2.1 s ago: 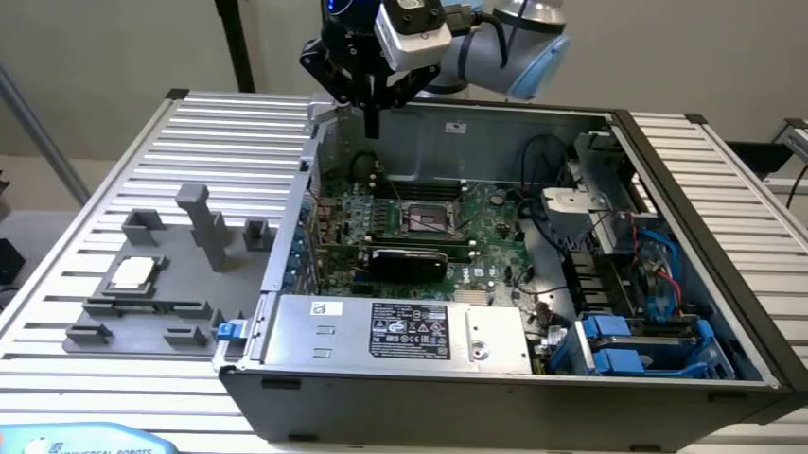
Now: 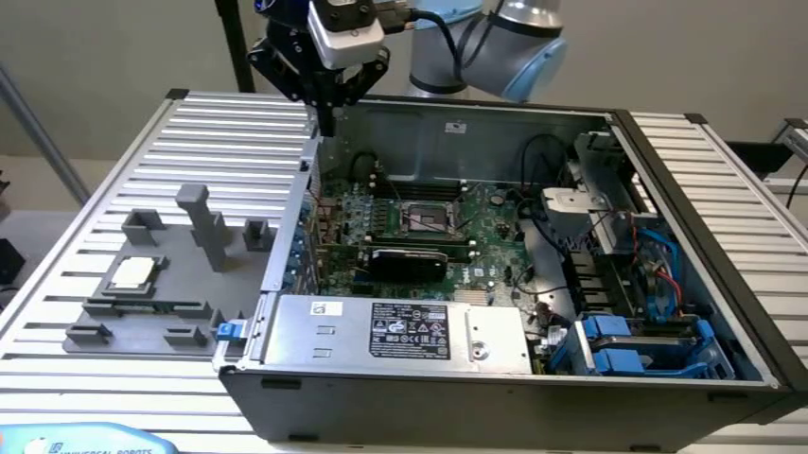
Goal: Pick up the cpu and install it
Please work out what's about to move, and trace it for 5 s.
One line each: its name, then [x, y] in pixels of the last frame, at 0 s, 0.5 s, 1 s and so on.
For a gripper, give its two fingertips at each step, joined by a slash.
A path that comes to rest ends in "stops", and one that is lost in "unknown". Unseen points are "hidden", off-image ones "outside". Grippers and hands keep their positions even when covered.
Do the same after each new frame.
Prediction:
gripper: [334, 136]/[334, 136] [313, 135]/[312, 135] [291, 135]/[291, 134] [270, 134]/[270, 134] [248, 133]/[248, 133] [227, 132]/[226, 132] [205, 132]/[204, 132] [183, 131]/[183, 131] [161, 130]/[160, 130] [139, 130]/[138, 130] [117, 130]/[116, 130]

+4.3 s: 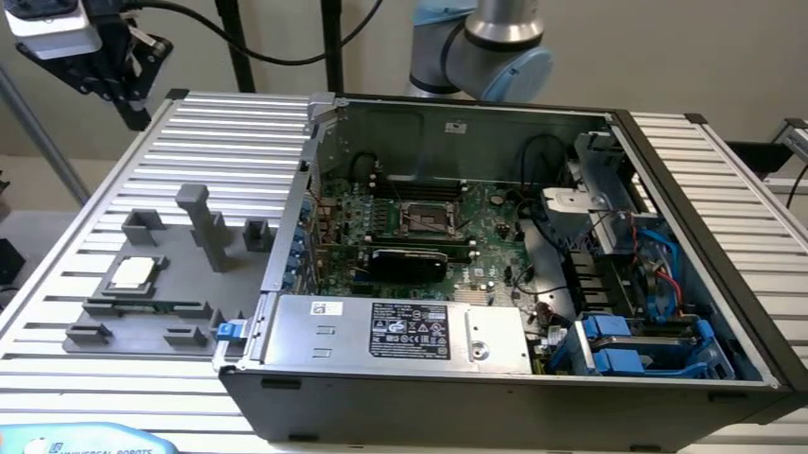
gripper: [148, 130]/[147, 130] [126, 130]/[125, 130] [104, 131]/[103, 131] [83, 135]/[83, 135] [66, 141]/[65, 141] [64, 143]/[64, 142] [64, 143]/[64, 142] [64, 143]/[64, 143] [71, 143]/[57, 142] [79, 143]/[48, 141] [87, 148]/[39, 144]

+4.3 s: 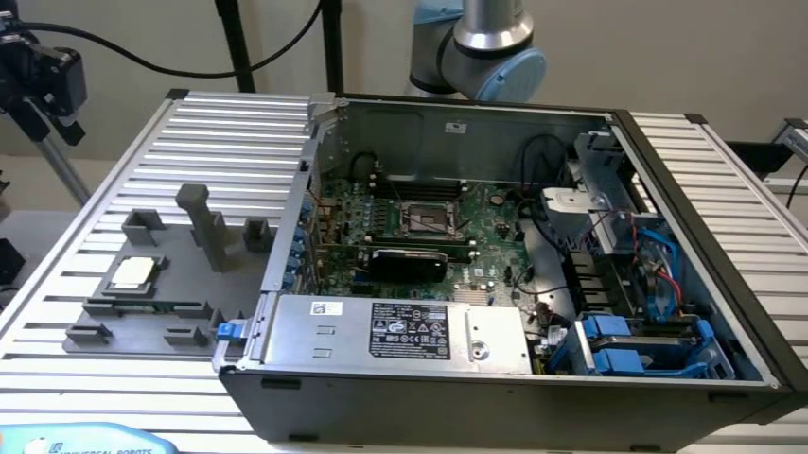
gripper: [76, 143]/[52, 141] [84, 145]/[42, 141] [88, 155]/[41, 151] [96, 164]/[49, 161] [104, 173]/[58, 169] [108, 182]/[62, 178] [112, 189]/[66, 186] [115, 194]/[69, 191] [118, 200]/[73, 197] [121, 206]/[76, 203] [125, 212]/[79, 209]

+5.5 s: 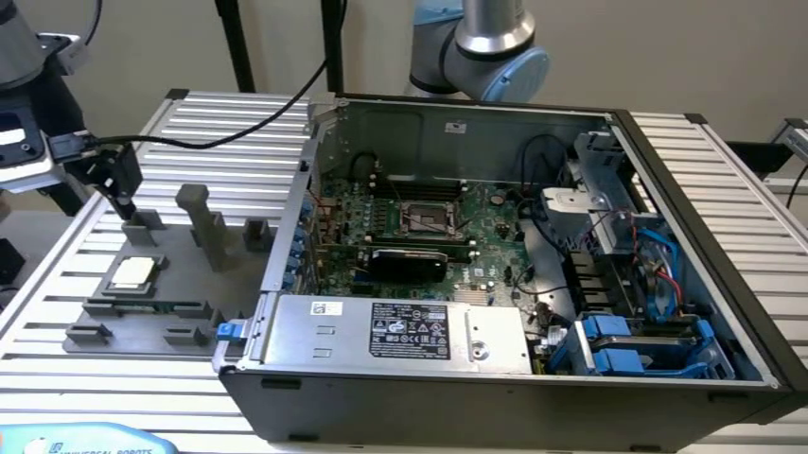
gripper: [130, 217]/[80, 214] [133, 223]/[84, 220] [136, 228]/[87, 226] [139, 235]/[90, 232] [141, 242]/[93, 239] [142, 249]/[95, 246] [145, 254]/[98, 251] [148, 258]/[101, 256] [151, 262]/[104, 260] [154, 267]/[108, 265] [157, 270]/[112, 269]

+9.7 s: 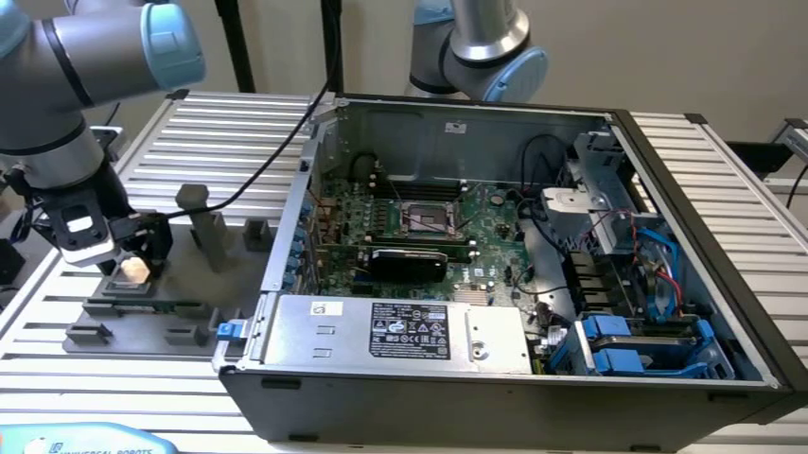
silver square CPU: [134, 272] [134, 272] [134, 272] [134, 272] [134, 272] [134, 272] [134, 272] [133, 271] [128, 264] [123, 256] [116, 246]
gripper: [159, 275]/[114, 274] [158, 275]/[114, 274] [158, 275]/[113, 274] [158, 275]/[113, 274] [158, 275]/[113, 274] [155, 276]/[117, 275] [154, 276]/[118, 276] [153, 276]/[118, 275] [151, 272]/[116, 272] [146, 264]/[109, 263] [139, 253]/[101, 252]

